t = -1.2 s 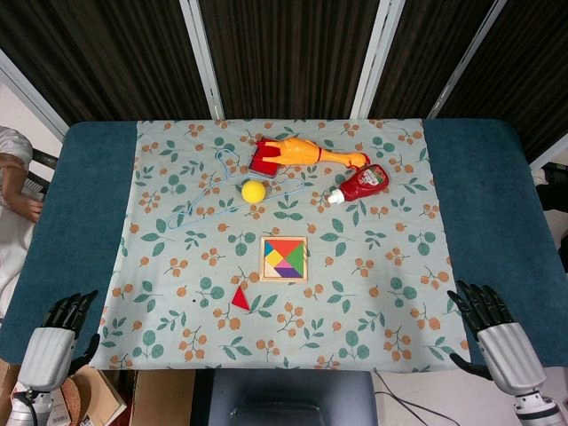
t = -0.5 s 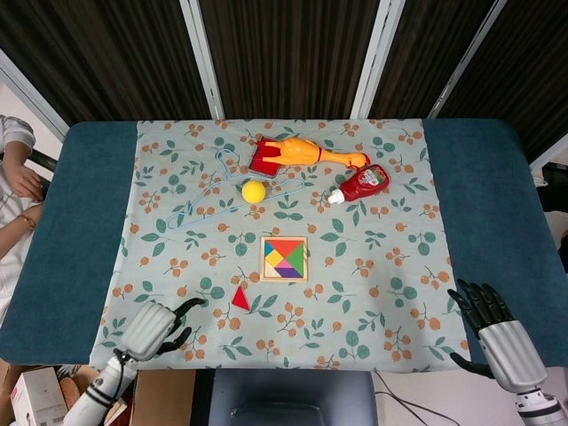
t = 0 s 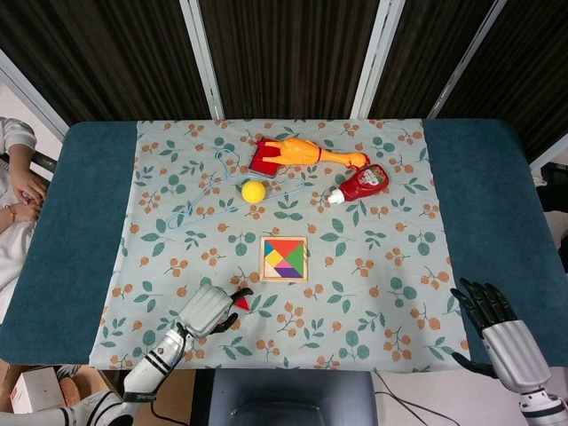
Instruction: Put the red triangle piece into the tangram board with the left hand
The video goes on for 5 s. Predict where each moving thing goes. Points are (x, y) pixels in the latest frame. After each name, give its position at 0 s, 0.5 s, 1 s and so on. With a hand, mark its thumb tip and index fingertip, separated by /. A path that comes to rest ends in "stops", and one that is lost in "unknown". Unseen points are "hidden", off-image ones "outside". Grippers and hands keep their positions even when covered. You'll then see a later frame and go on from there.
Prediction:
red triangle piece: (240, 300) (240, 300) (240, 300) (240, 300) (240, 296) (249, 281) (270, 273) (276, 267) stops
left robot hand: (237, 314)/(253, 293) (241, 310)/(255, 291) (240, 310)/(252, 294) (238, 308)/(248, 295) (237, 303)/(245, 291) (249, 288)/(255, 274) (271, 281)/(276, 266) (278, 275)/(281, 261) stops
right robot hand: (453, 354)/(451, 289) (455, 354)/(453, 290) (456, 353)/(457, 289) (457, 354)/(458, 289) (458, 354)/(458, 290) (457, 355)/(457, 290) (460, 357)/(460, 290) (465, 357)/(467, 290) (467, 358)/(470, 290) stops

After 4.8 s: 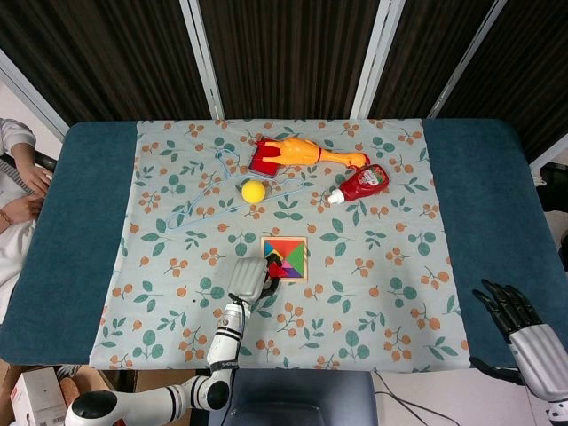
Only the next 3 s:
left robot hand: (277, 278)/(280, 264) (276, 278)/(280, 263) (274, 278)/(279, 262) (270, 278)/(272, 262) (266, 278)/(269, 262) (262, 280)/(266, 262) (257, 291)/(265, 267)

